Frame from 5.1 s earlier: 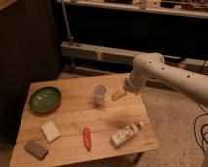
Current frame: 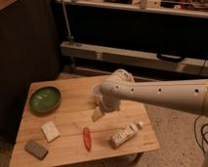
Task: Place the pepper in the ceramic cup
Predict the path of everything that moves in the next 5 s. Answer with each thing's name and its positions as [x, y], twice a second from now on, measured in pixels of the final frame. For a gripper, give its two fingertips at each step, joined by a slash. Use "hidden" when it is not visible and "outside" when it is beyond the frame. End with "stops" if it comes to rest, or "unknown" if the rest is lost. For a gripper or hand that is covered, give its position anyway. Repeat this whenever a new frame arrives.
robot gripper: [94, 122]/[94, 118] [90, 123]/[92, 120] [86, 125]/[89, 122] [82, 126]/[87, 125] [78, 128]/[85, 127] [74, 130]/[83, 129] [70, 131]/[81, 132] [66, 133]/[79, 134] [62, 135]/[77, 137] [58, 136]/[75, 139] [54, 138]/[73, 141]

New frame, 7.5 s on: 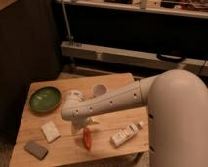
red pepper: [87, 139] [87, 139] [88, 139] [88, 139] [88, 139] [88, 139] [85, 136] [81, 132] [77, 129] [74, 126] [70, 123]
robot gripper: [74, 135]/[99, 123] [76, 135]/[97, 125] [78, 135]/[96, 127] [80, 135]/[95, 129] [82, 135]/[94, 131] [84, 135]/[92, 133] [80, 132]/[88, 130] [75, 129]/[84, 126] [71, 125]/[80, 122] [67, 122]/[75, 119] [62, 119]/[71, 115]

